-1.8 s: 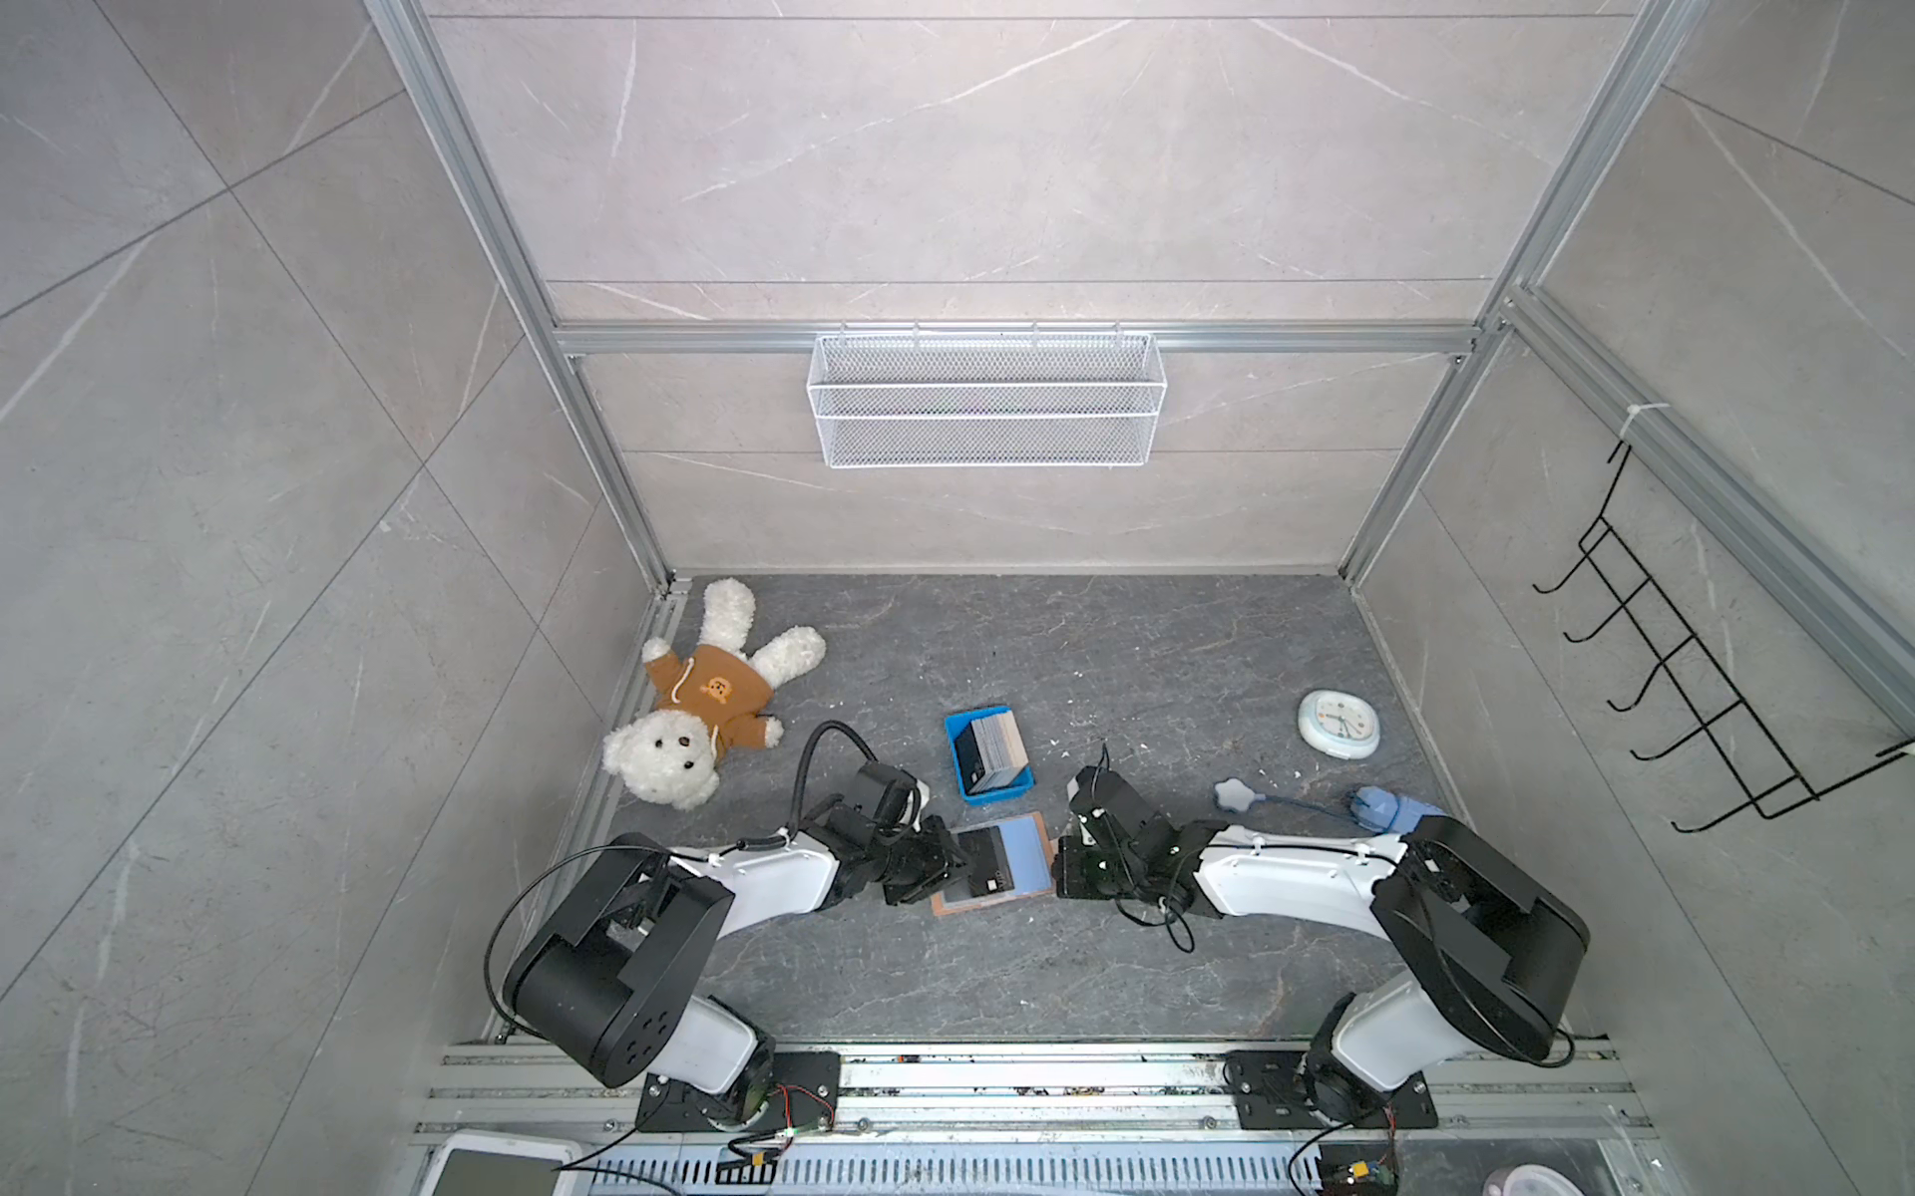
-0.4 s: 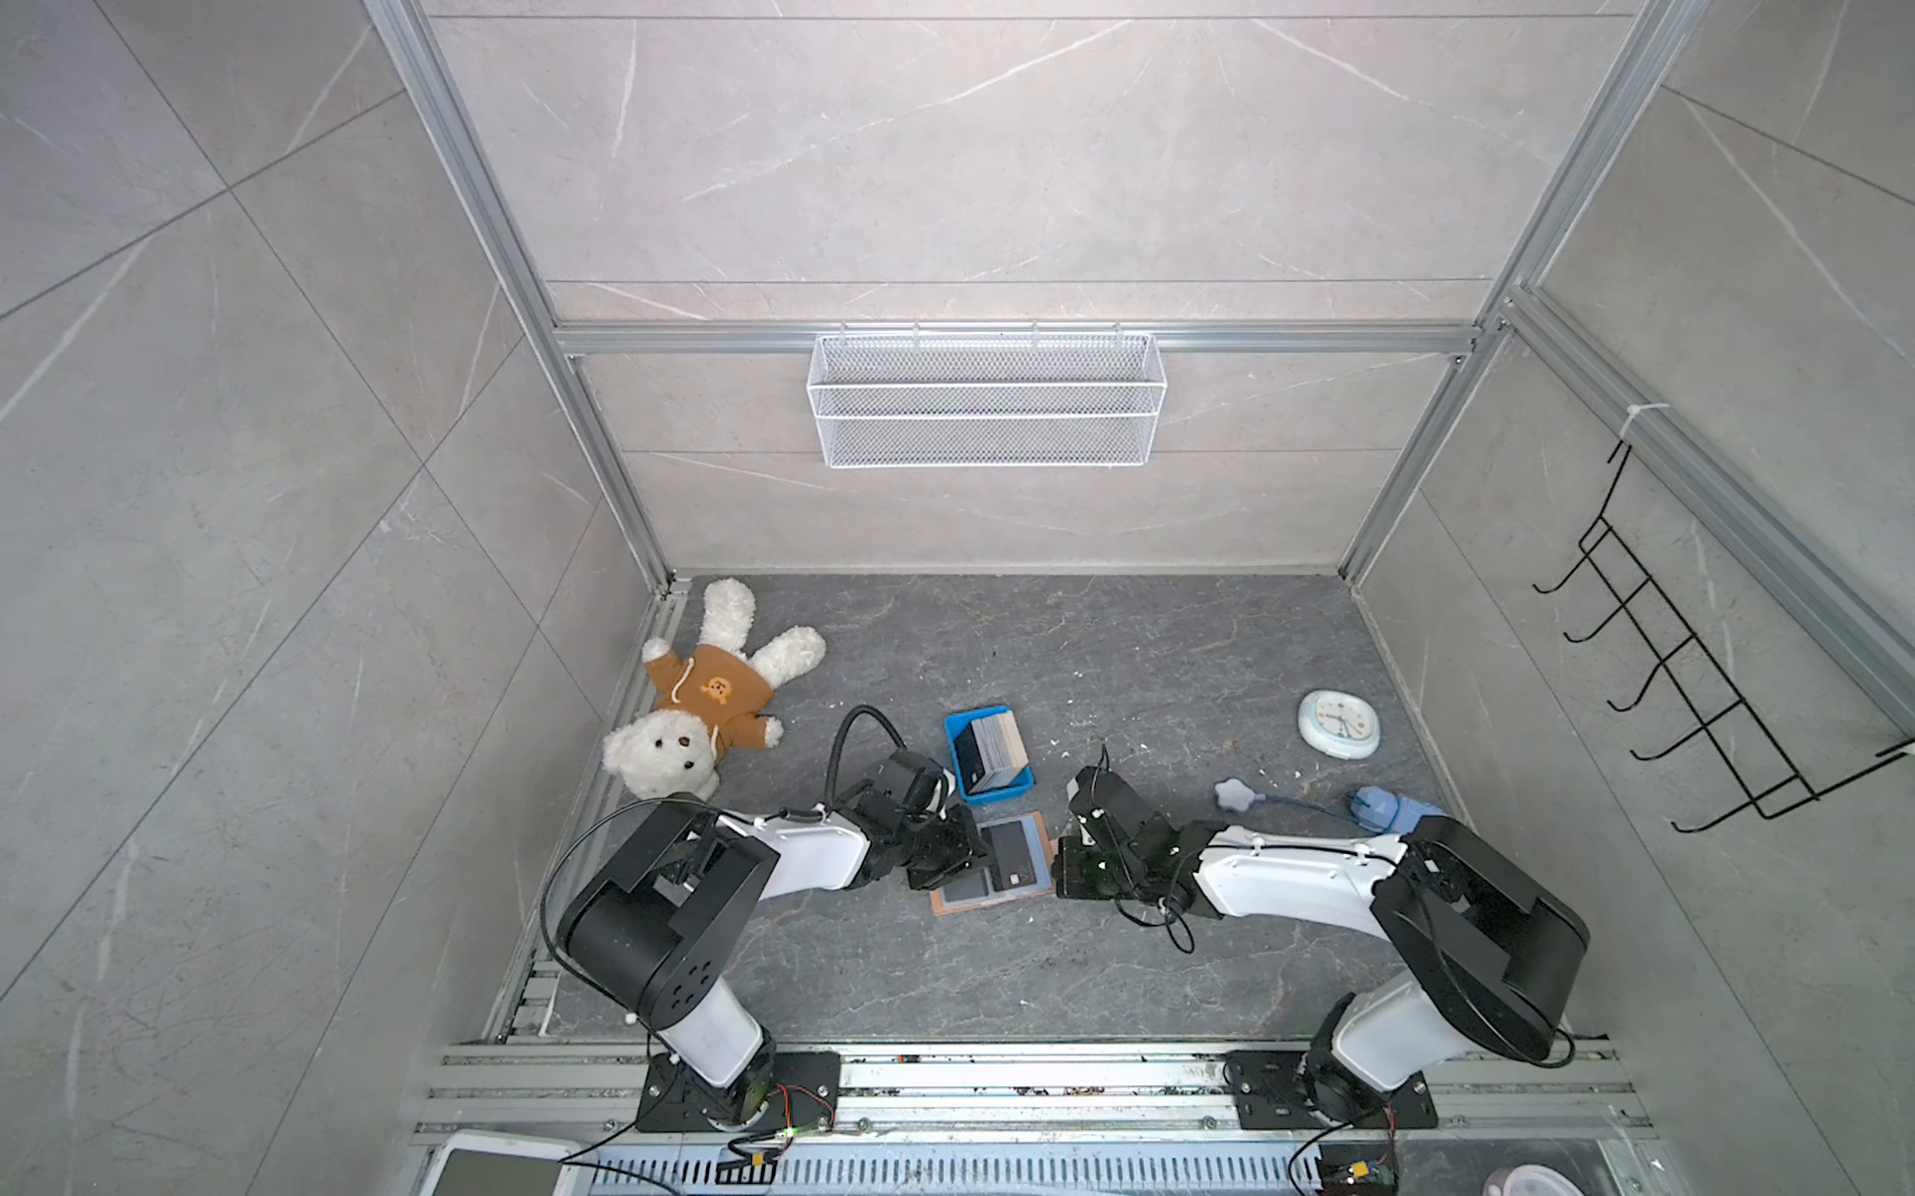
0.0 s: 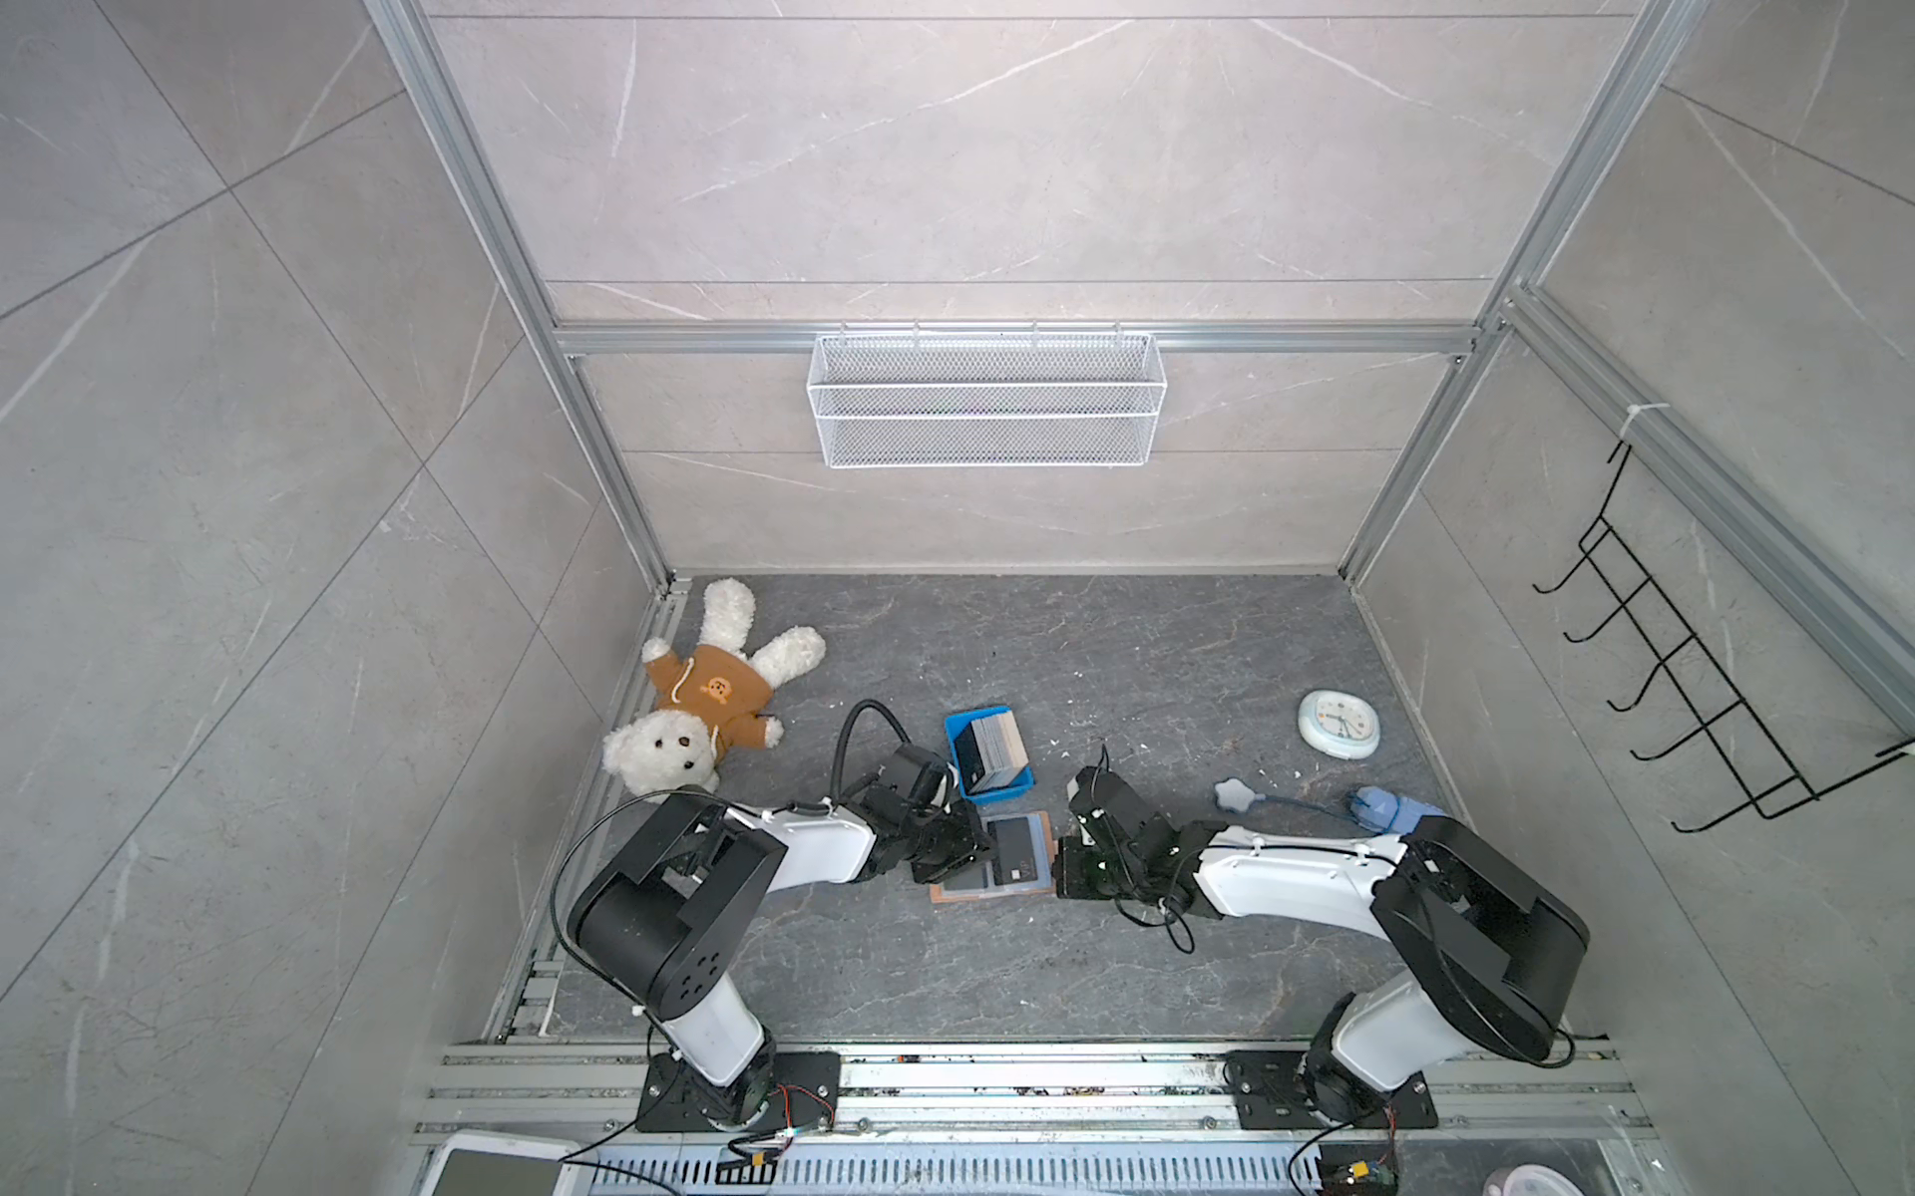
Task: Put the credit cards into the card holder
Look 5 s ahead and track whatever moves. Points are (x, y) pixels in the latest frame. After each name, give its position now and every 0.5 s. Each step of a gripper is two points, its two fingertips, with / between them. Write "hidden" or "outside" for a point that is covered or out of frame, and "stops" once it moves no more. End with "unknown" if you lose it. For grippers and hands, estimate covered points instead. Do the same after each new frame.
left gripper: (990, 849)/(987, 858) (992, 849)/(989, 858) (994, 849)/(990, 858) (993, 849)/(990, 858) (980, 847)/(976, 857) (967, 844)/(962, 856) (952, 848)/(946, 860) (940, 856)/(934, 868) (943, 858)/(937, 870) (947, 858)/(940, 870) (963, 854)/(957, 866)

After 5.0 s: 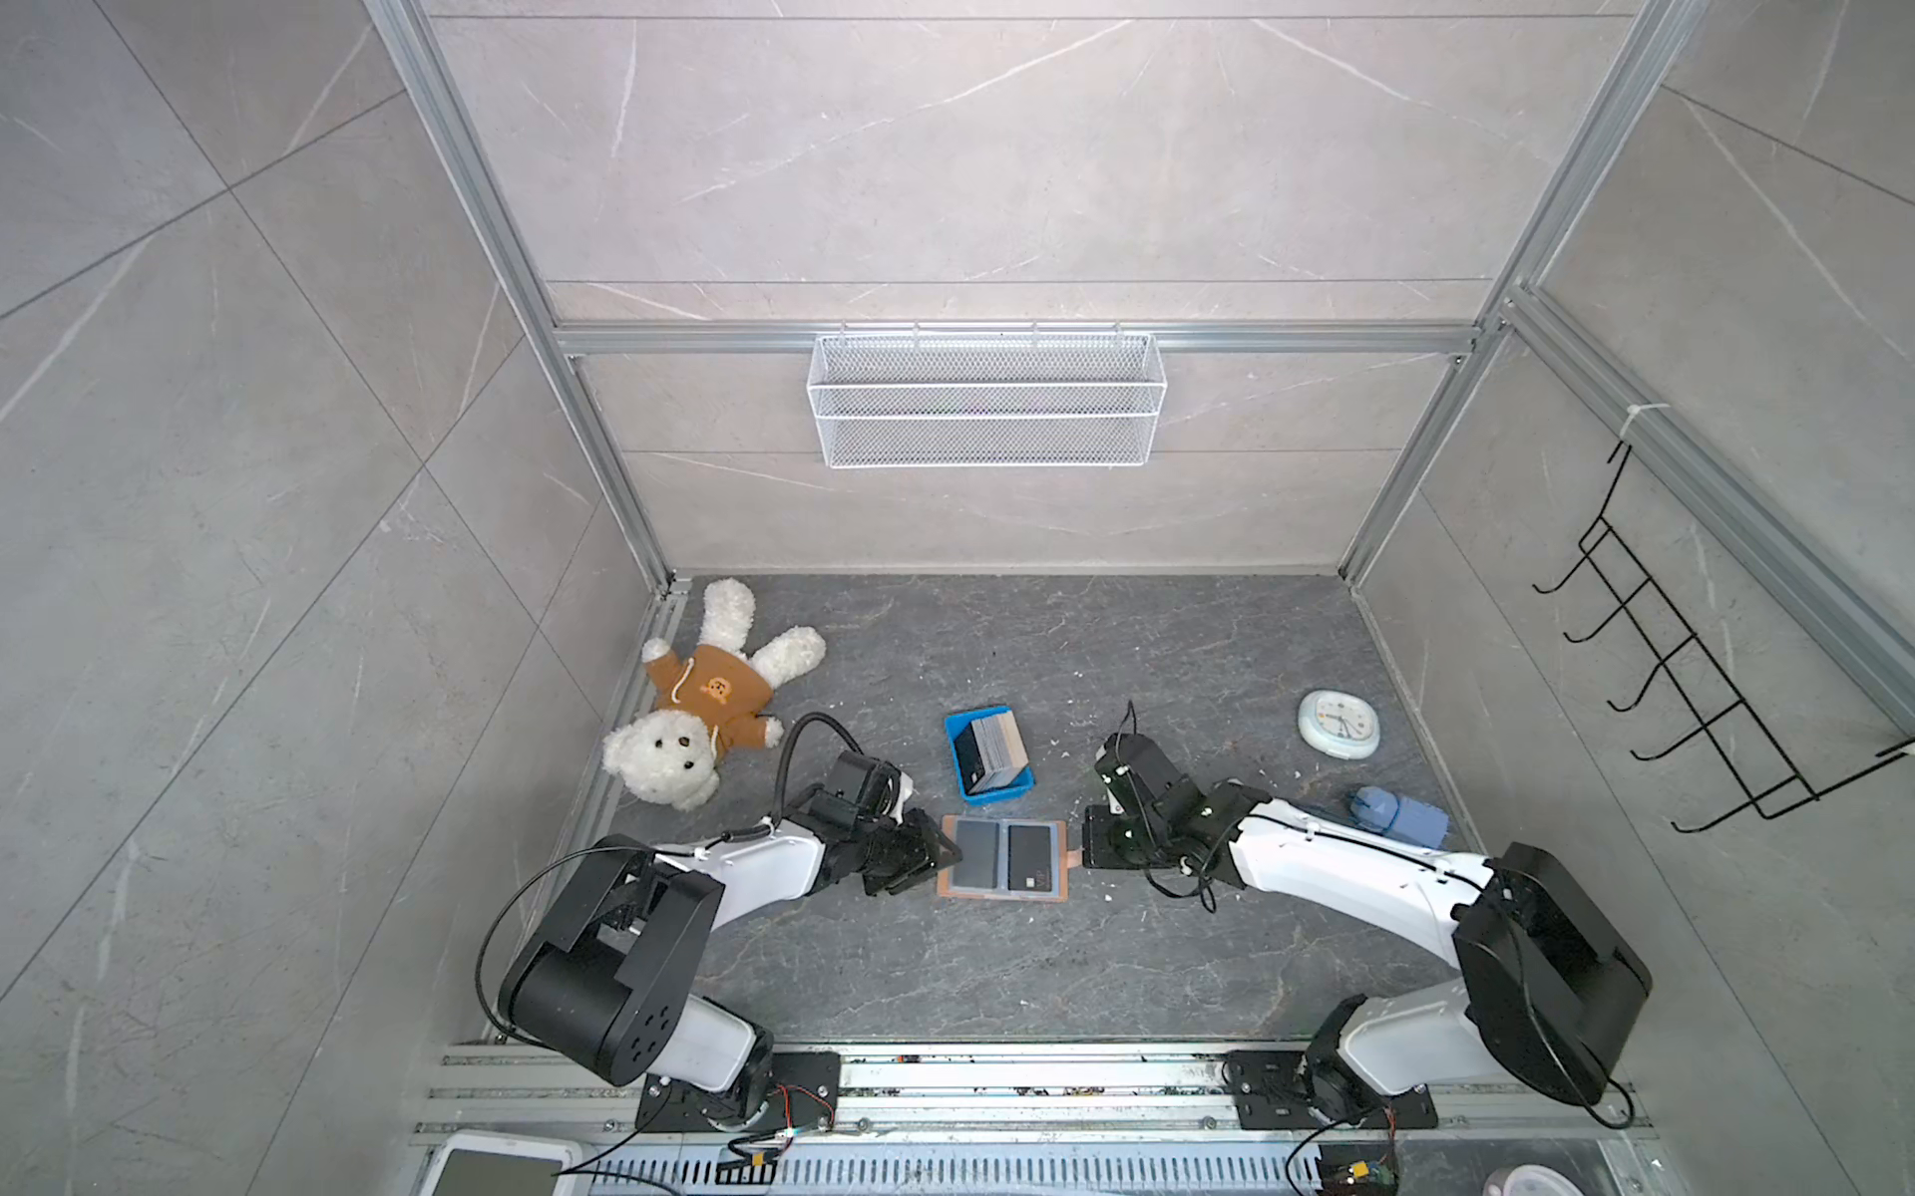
black credit card: (1029, 858) (1065, 888) (1065, 888) (1071, 888) (1070, 888) (1069, 888) hidden hidden hidden hidden hidden
tan card holder: (1005, 858) (1038, 885) (1038, 885) (1044, 885) (1049, 886) (1054, 888) stops
left gripper: (961, 852)/(954, 864) (996, 879)/(990, 891) (996, 870)/(990, 882) (1005, 873)/(999, 885) (1027, 864)/(1019, 878) (1048, 856)/(1039, 870) (1065, 865)/(1057, 878) (1079, 885)/(1073, 895) stops
right gripper: (1080, 846)/(1083, 861) (1119, 885)/(1122, 900) (1119, 885)/(1122, 900) (1107, 885)/(1110, 900) (1103, 884)/(1106, 899) (1100, 883)/(1103, 898) (1101, 880)/(1104, 895) (1106, 877)/(1109, 892) (1094, 876)/(1096, 891) (1083, 876)/(1085, 891) (1075, 880)/(1078, 895)

